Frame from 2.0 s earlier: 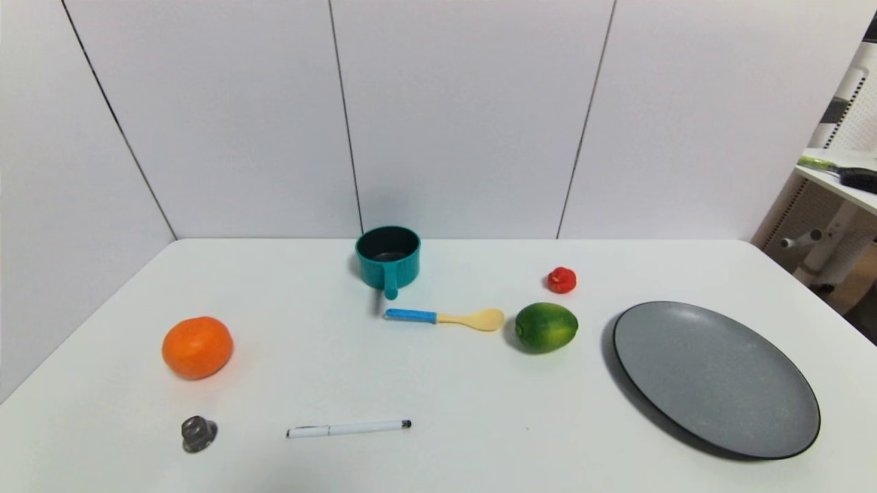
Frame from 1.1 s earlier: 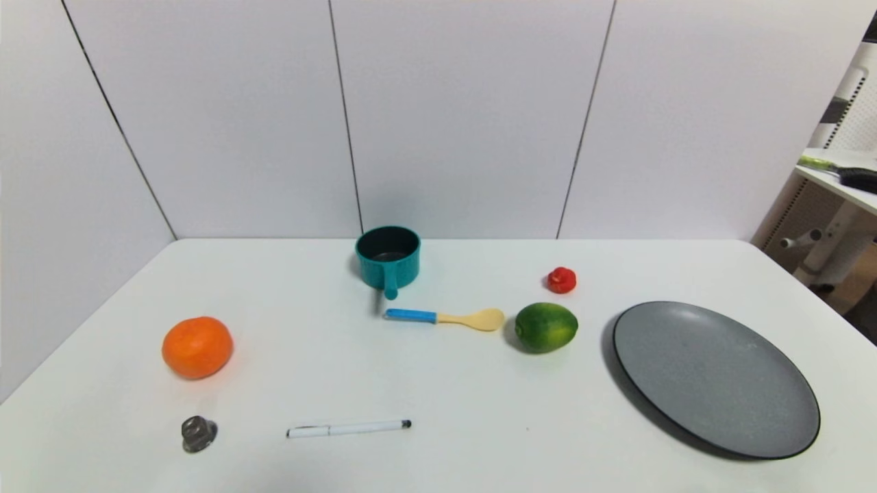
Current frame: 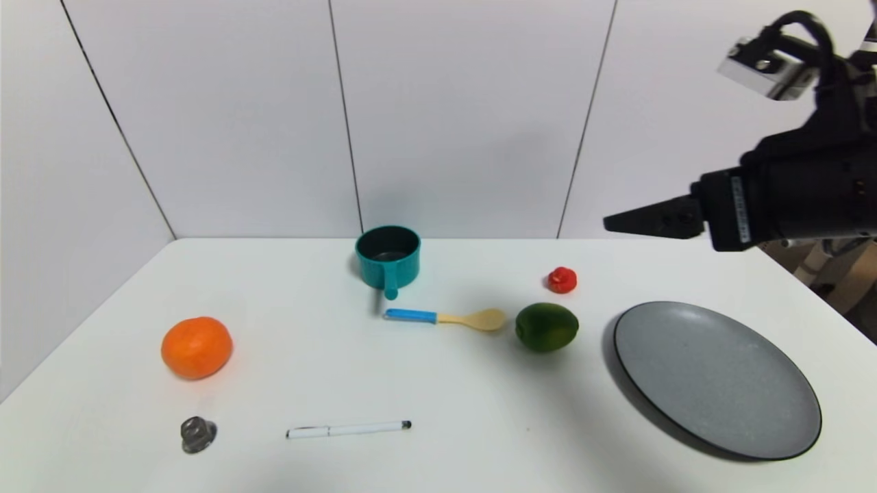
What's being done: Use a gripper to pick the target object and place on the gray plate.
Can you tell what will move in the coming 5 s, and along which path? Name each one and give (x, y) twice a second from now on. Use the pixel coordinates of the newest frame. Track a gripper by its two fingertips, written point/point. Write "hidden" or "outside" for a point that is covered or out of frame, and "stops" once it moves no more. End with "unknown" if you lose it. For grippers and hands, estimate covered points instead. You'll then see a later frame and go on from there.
robot's right gripper: (605, 217)/(669, 196) (479, 242)/(538, 216) (390, 246)/(449, 222) (367, 243)/(427, 220) (364, 269)/(423, 242) (376, 250)/(436, 226) (414, 224)/(472, 213) (406, 242)/(462, 231) (403, 244)/(456, 234) (400, 250)/(452, 241) (403, 253)/(454, 243)

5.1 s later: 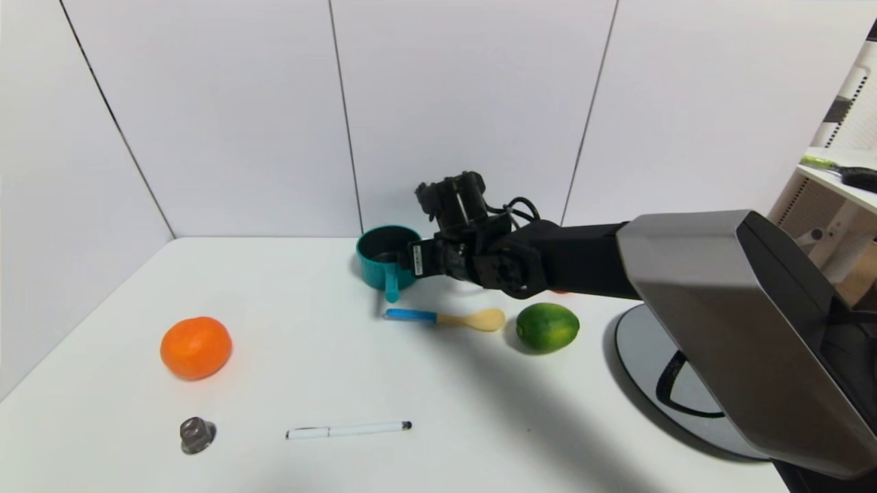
teal saucepan: (389, 260) (390, 262) (397, 269) (404, 276) (407, 277) (410, 283) (413, 277) (439, 255) (499, 246) (577, 254) (655, 263)
yellow spoon with blue handle: (451, 319) (451, 319) (451, 319) (451, 319) (451, 319) (439, 380) (453, 401) (462, 398) stops
robot's right gripper: (403, 253)/(454, 243) (405, 254)/(456, 243) (412, 266)/(464, 252) (415, 267)/(467, 253) (428, 263)/(456, 256) (441, 259)/(443, 258) (442, 252)/(444, 252) (469, 224)/(471, 224) (536, 207)/(538, 207) (637, 216)/(639, 216) (700, 237)/(703, 238)

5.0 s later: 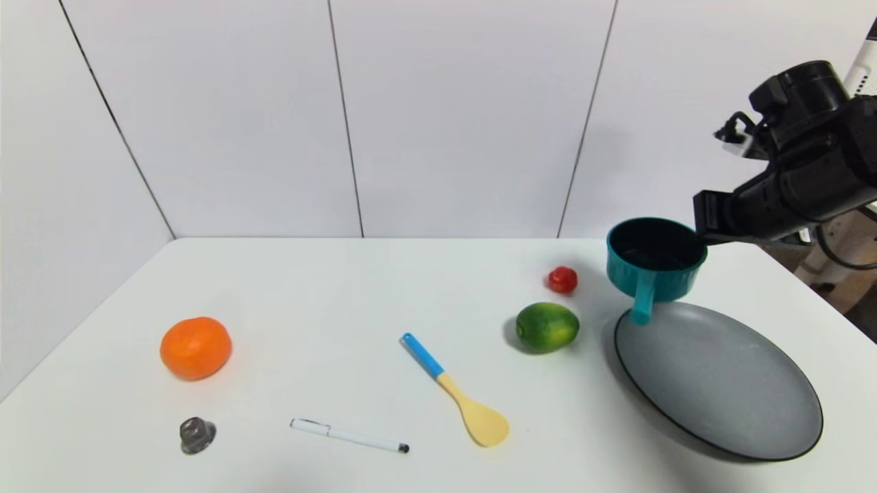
teal saucepan: (655, 263) (679, 303) (703, 330) (712, 342) stops
robot's right gripper: (700, 237)/(703, 238) (728, 279)/(730, 279) (755, 308)/(757, 309) (768, 328)/(770, 328) (760, 325)/(776, 329) (750, 307)/(801, 321) (823, 250)/outside outside outside outside outside

